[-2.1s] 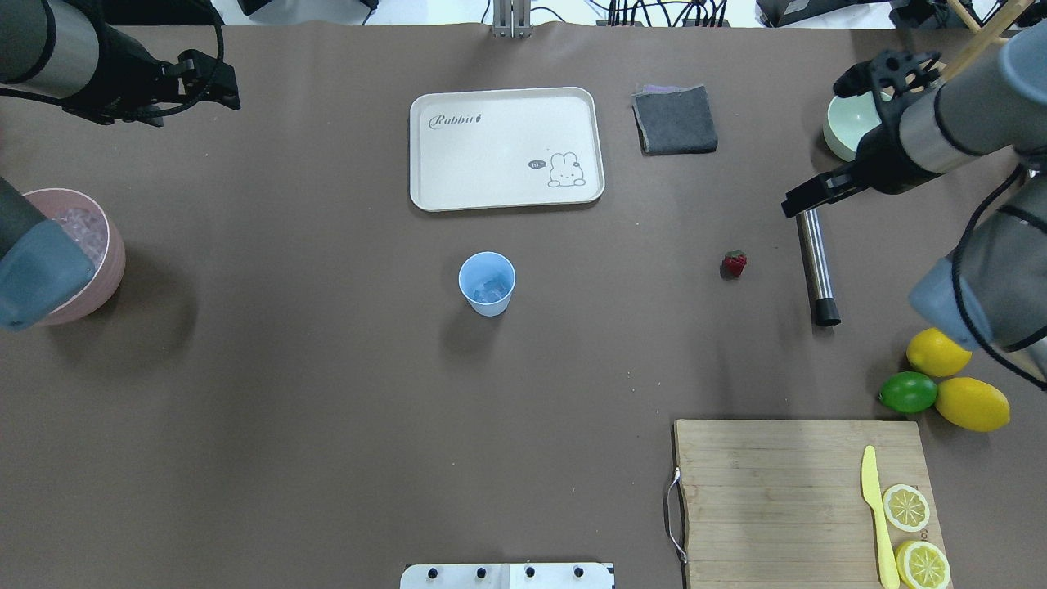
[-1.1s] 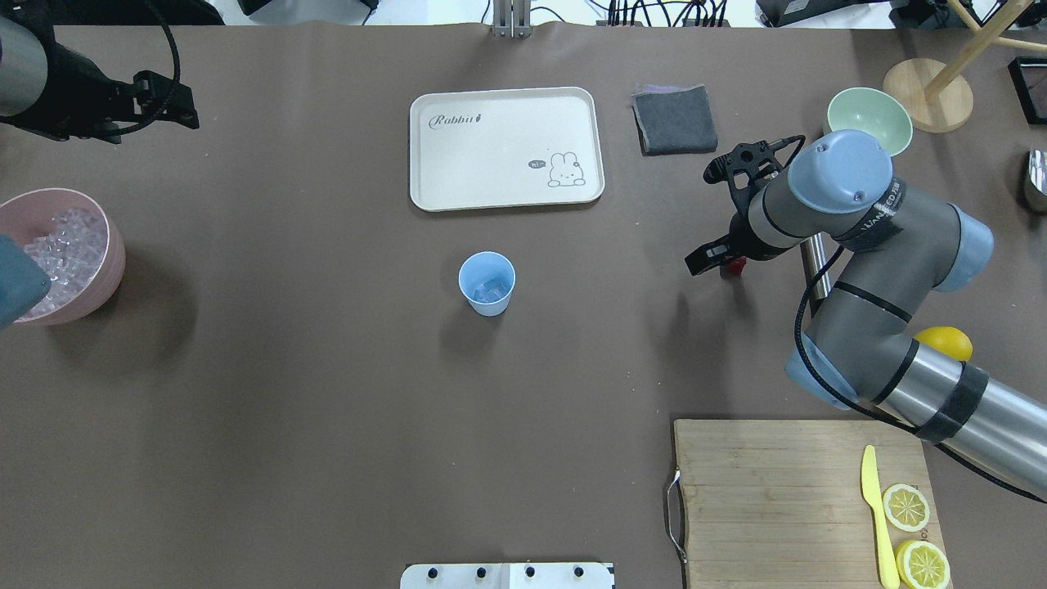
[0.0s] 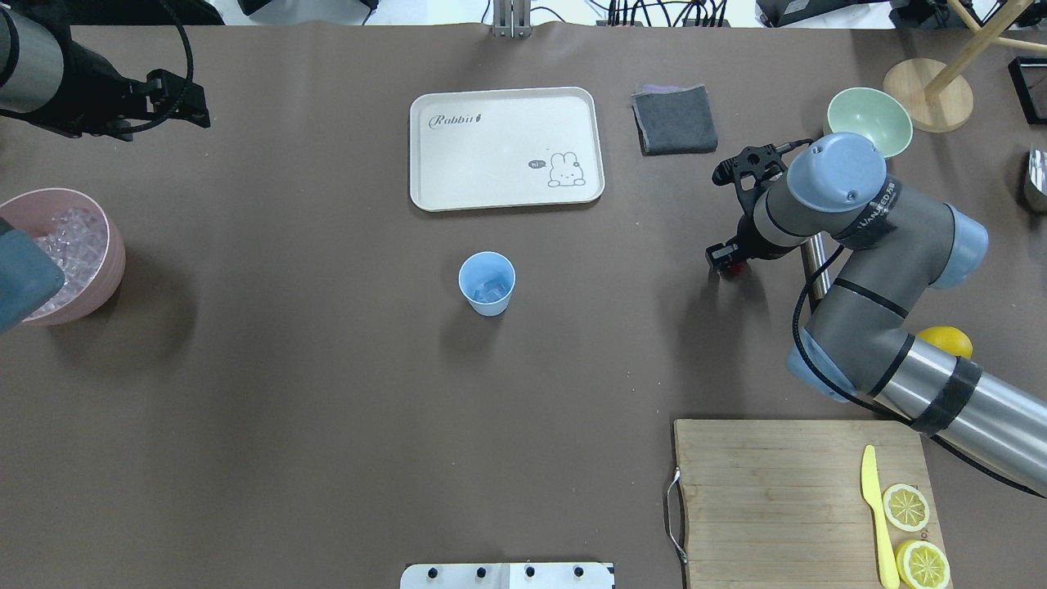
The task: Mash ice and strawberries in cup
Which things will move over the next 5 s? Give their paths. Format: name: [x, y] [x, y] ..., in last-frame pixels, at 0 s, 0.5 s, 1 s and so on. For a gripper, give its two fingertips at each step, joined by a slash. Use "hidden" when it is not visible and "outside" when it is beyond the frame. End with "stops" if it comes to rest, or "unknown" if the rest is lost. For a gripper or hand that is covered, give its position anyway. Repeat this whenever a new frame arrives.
red strawberry: [733, 265] [725, 239] [654, 181] [545, 217] [500, 255] [495, 271] [482, 287] stops
robot's left gripper: [130, 130]/[202, 119] [130, 128]/[202, 117] [122, 125]/[195, 112] [117, 129]/[190, 115] [116, 129]/[188, 116] [117, 130]/[189, 116] [119, 129]/[191, 115] [118, 119]/[191, 105] [126, 116]/[198, 107] [134, 110]/[206, 108] [142, 103]/[214, 102]
robot's right gripper: [712, 268]/[747, 255] [717, 240]/[737, 233] [646, 178]/[666, 173] [513, 206]/[536, 203] [481, 251]/[503, 247] [477, 262]/[501, 258] [455, 267]/[516, 256] [558, 188]/[622, 190] [749, 170]/[812, 172] [782, 201]/[841, 203] [776, 209]/[831, 210]

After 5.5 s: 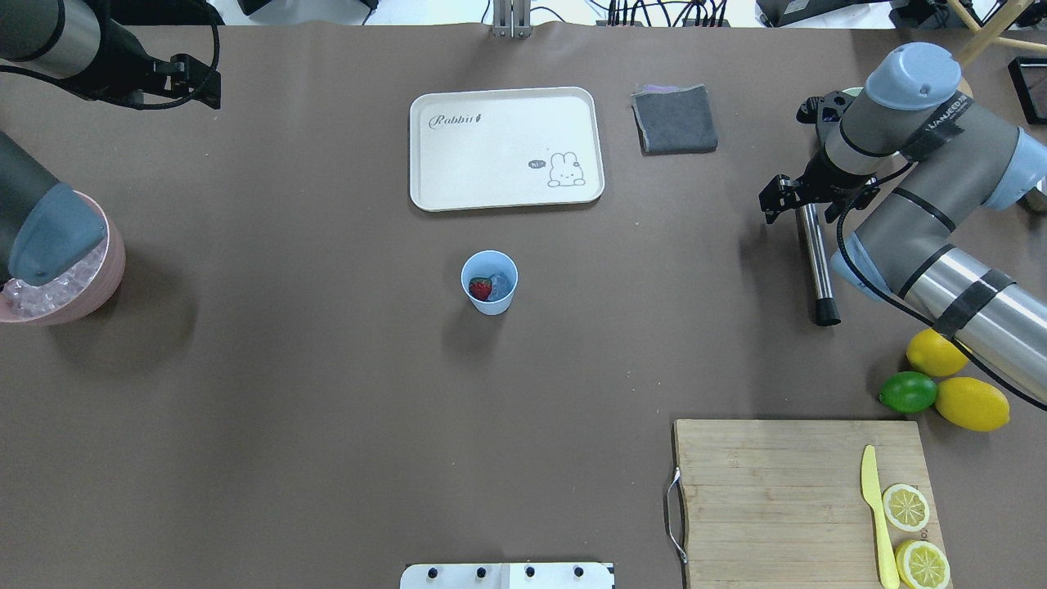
steel muddler with black tip: [816, 262] [816, 262] [816, 262] [819, 229] [811, 189] [729, 147] [648, 134] [519, 144] [461, 189] [481, 182] [492, 193]
robot's left gripper: [141, 100]/[213, 100] [141, 98]/[213, 98] [141, 97]/[213, 97] [141, 96]/[213, 96] [93, 69]/[168, 66] outside/[4, 57] outside outside outside stops
robot's right gripper: [765, 222]/[820, 221] [777, 223]/[831, 222] [789, 225]/[810, 225] [795, 193]/[812, 194] [781, 127]/[798, 127] [699, 83]/[717, 80] [571, 79]/[589, 73] [482, 76]/[502, 69] [423, 143]/[444, 135] [458, 121]/[480, 114] [465, 156]/[487, 148]

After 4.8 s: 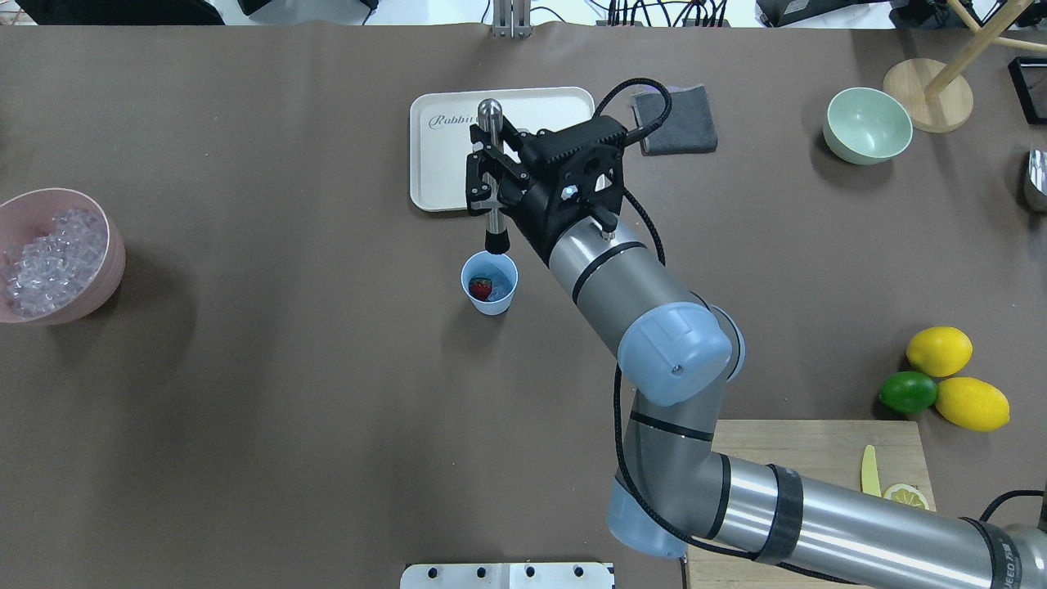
steel muddler with black tip: [494, 177] [488, 215] [482, 221] [481, 222] [481, 228] [474, 229] [476, 229] [480, 239] [480, 233] [480, 224] [480, 217]
robot's right gripper: [469, 137]/[491, 129] [465, 176]/[488, 168] [456, 177]/[479, 169] [452, 178]/[475, 170] [455, 186]/[477, 177] [446, 185]/[468, 177] [447, 186]/[469, 177] [455, 198]/[475, 190] [453, 203]/[473, 195] [445, 181]/[467, 173] [450, 172]/[472, 164]

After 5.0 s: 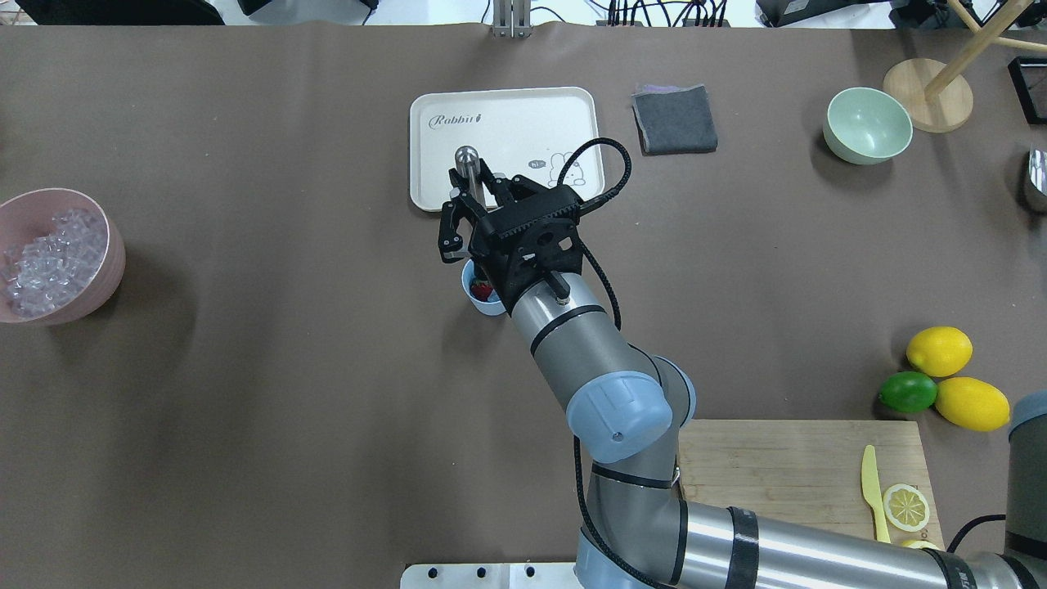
steel muddler with black tip: [479, 216] [483, 227] [483, 231] [483, 234] [482, 232] [467, 179] [520, 124] [615, 83] [779, 96] [849, 184] [844, 220]
robot's right gripper: [449, 171]/[471, 163] [459, 185]/[479, 177] [459, 188]/[479, 180] [459, 191]/[479, 183] [458, 197]/[479, 189] [438, 140]/[462, 132] [453, 55]/[479, 47] [611, 10]/[634, 3] [800, 41]/[820, 37] [827, 129]/[847, 127] [806, 181]/[824, 179]

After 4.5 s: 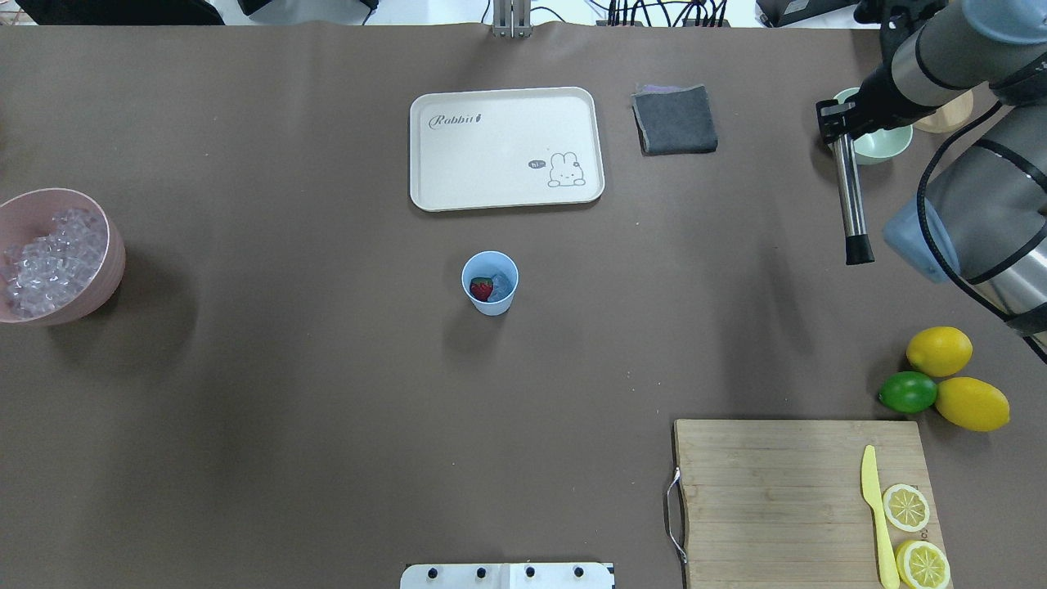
steel muddler with black tip: [849, 193] [843, 223] [851, 236] [854, 244] [844, 246] [833, 248] [825, 250] stops
robot's right gripper: [824, 137]/[844, 135] [806, 183]/[824, 181] [817, 199]/[834, 197] [820, 210]/[837, 208] [808, 206]/[825, 205] [800, 203]/[835, 201] [826, 148]/[884, 150] [1024, 145]/outside outside outside outside

